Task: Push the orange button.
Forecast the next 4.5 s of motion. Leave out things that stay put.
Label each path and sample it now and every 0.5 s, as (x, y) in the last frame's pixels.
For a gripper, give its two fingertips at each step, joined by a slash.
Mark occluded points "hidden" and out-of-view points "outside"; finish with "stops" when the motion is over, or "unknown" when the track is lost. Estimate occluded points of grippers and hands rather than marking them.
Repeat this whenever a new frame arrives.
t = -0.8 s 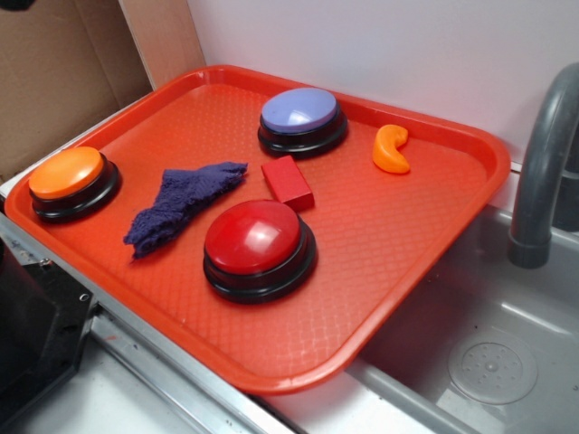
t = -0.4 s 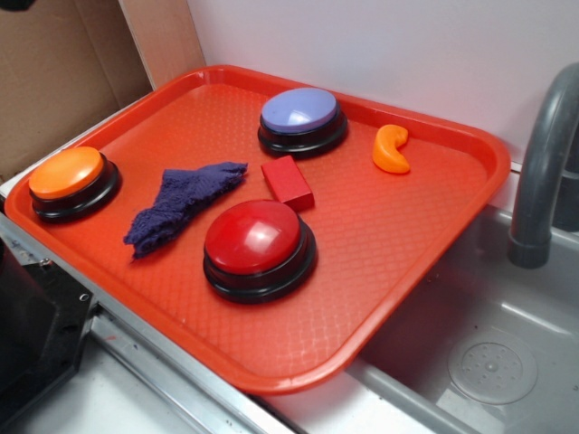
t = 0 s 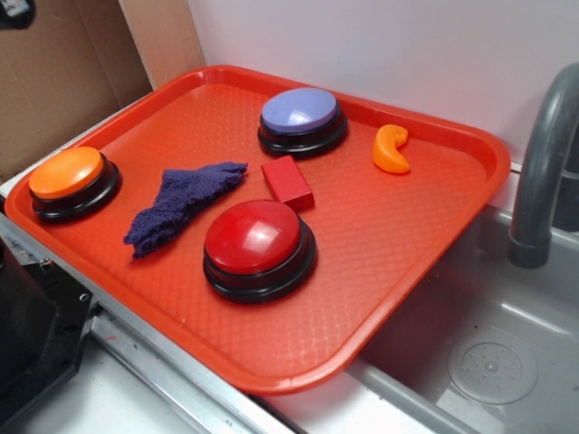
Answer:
robot's right gripper: outside/(47, 39) (10, 88)/(58, 100) (3, 92)/(51, 105) (23, 125)/(72, 136) (56, 150)/(100, 162) (65, 154)/(107, 166) (55, 152)/(99, 163) (58, 131)/(103, 142) (51, 114)/(96, 125) (48, 102)/(95, 112)

